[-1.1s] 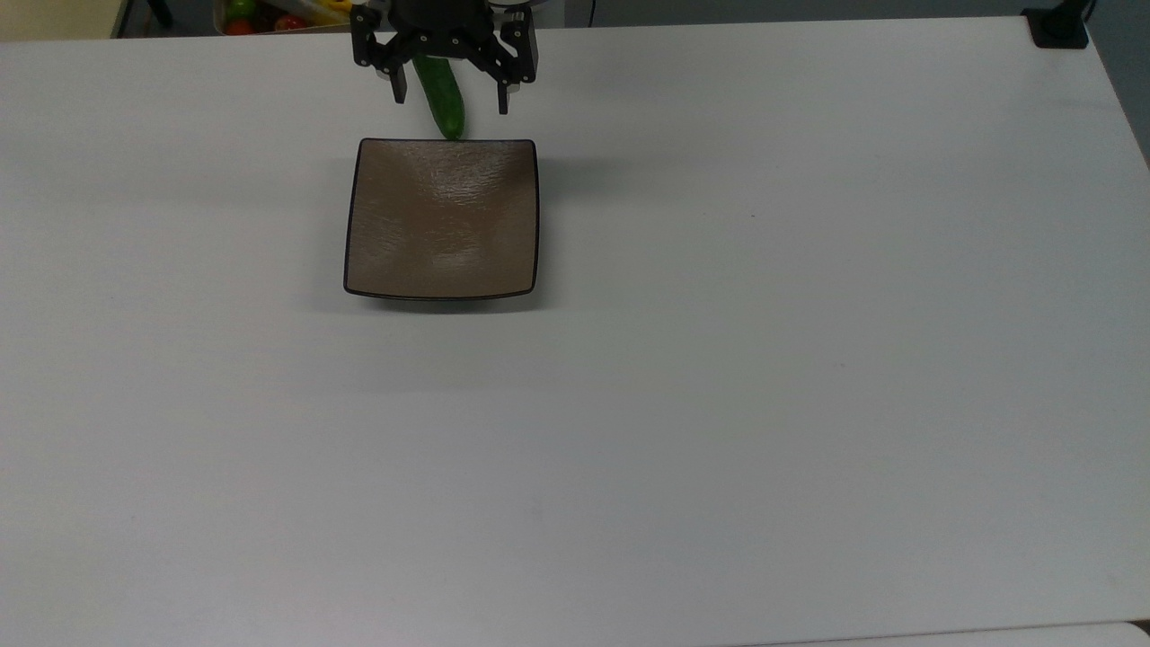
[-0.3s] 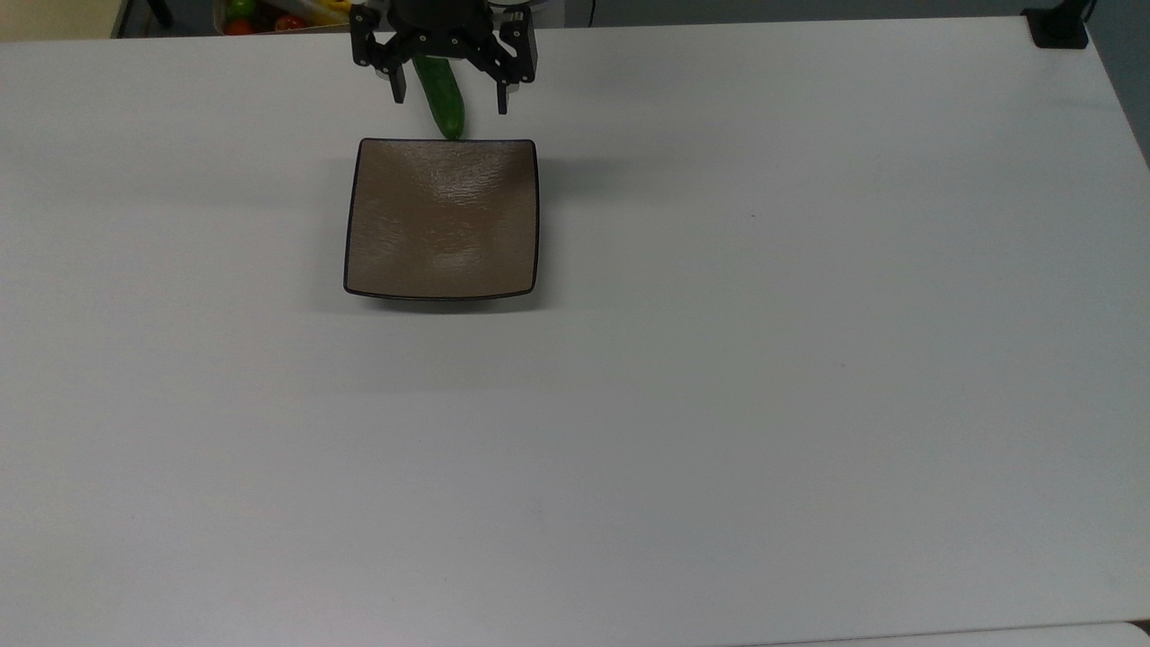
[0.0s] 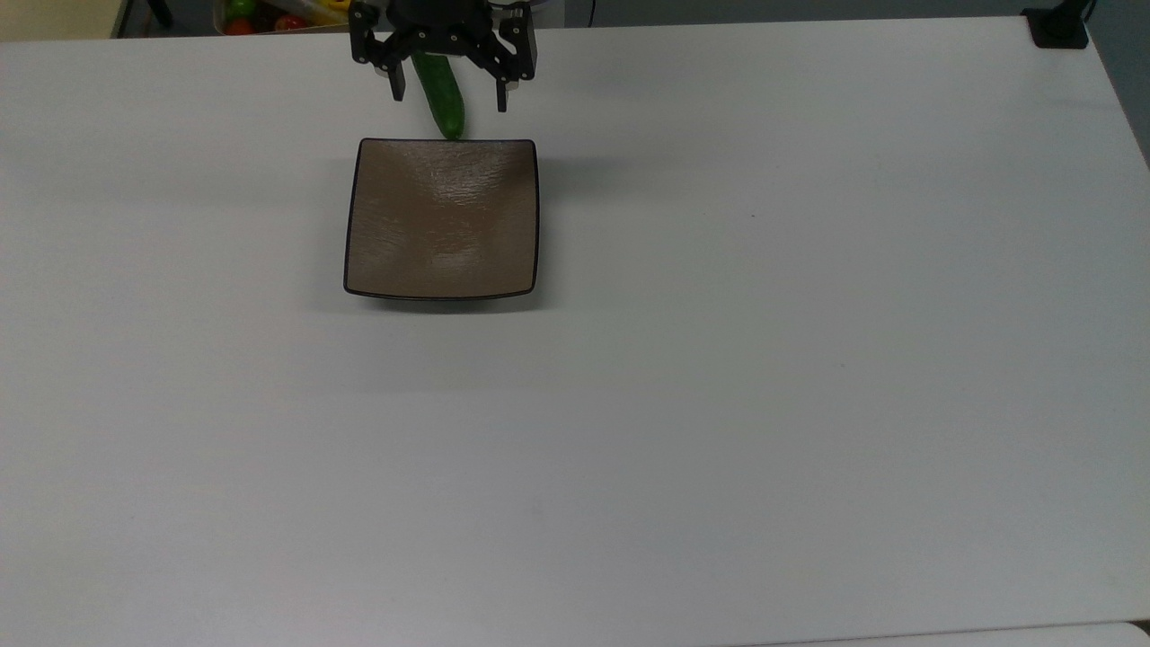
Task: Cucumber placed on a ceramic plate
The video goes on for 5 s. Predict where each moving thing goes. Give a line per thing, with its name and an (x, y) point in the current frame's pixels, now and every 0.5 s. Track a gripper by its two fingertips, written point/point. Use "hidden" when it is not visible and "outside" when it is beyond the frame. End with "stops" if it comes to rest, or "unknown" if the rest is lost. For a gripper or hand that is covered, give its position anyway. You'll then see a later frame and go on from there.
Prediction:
green cucumber: (438, 86) (438, 86) (438, 86) (438, 86) (438, 86) (439, 86) (439, 78) (430, 63) (430, 100) (445, 182) (449, 219)
gripper: (404, 95)/(498, 104) (393, 48)/(485, 52) (399, 19)/(480, 13) (402, 57)/(475, 52) (406, 88)/(474, 81) (425, 95)/(463, 91) (427, 88)/(458, 85) (404, 58)/(439, 56) (405, 127)/(443, 127) (422, 189)/(466, 193) (402, 188)/(481, 195)

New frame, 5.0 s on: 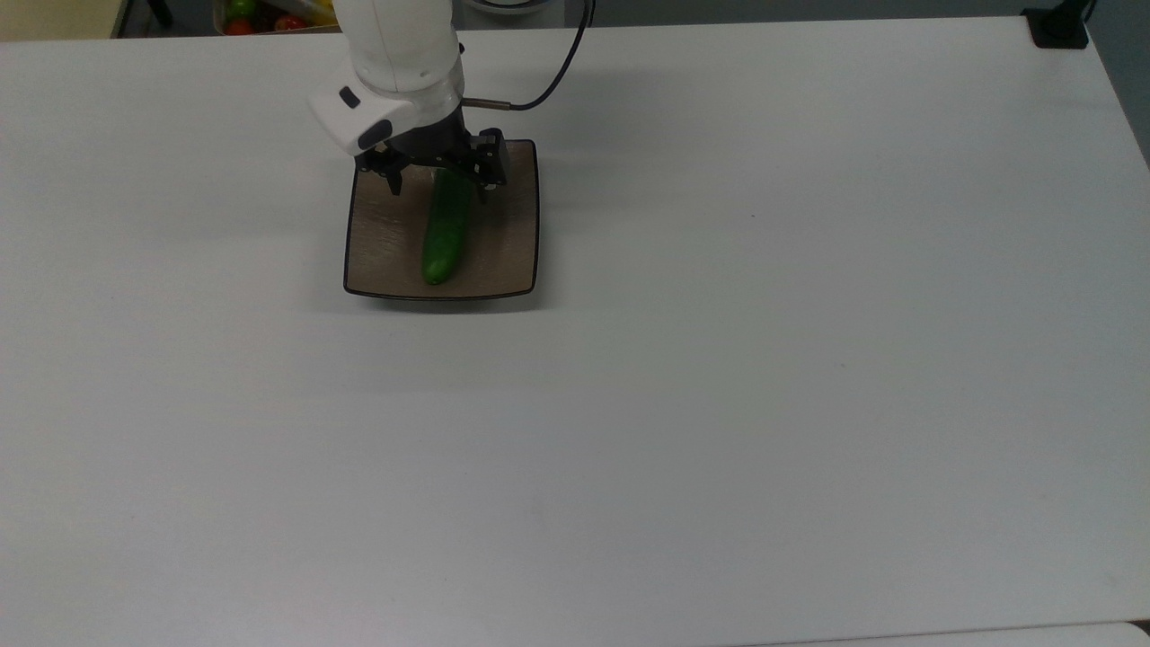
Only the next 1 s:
gripper: (402, 188)/(481, 196) (367, 85)/(461, 99) (425, 61)/(521, 69)

